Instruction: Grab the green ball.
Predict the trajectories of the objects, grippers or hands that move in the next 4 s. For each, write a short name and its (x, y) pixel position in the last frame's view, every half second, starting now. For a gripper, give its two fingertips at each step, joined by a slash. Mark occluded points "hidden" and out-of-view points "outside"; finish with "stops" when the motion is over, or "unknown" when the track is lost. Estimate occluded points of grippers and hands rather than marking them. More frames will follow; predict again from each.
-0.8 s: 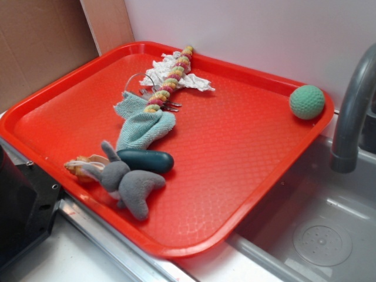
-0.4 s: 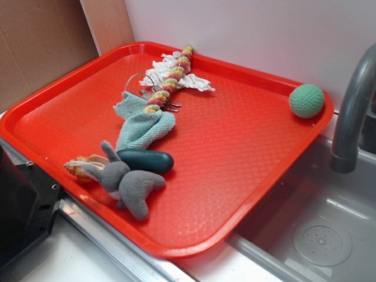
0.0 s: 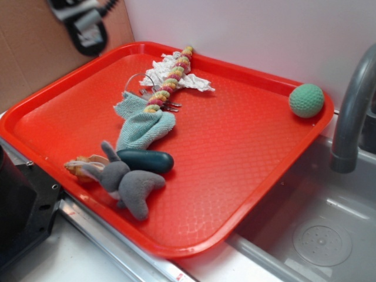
green crocheted ball: (306, 100) (306, 100) (306, 100) (306, 100) (306, 100) (306, 100) (296, 98) hidden (88, 11)
robot's right gripper: (87, 29)/(102, 50) (177, 79)/(174, 118) (226, 58)/(248, 81) (234, 54)/(258, 77) (258, 83)/(289, 106) (289, 103)/(325, 124) (281, 95)/(305, 108) (231, 64)/(246, 72) (107, 18)/(124, 23)

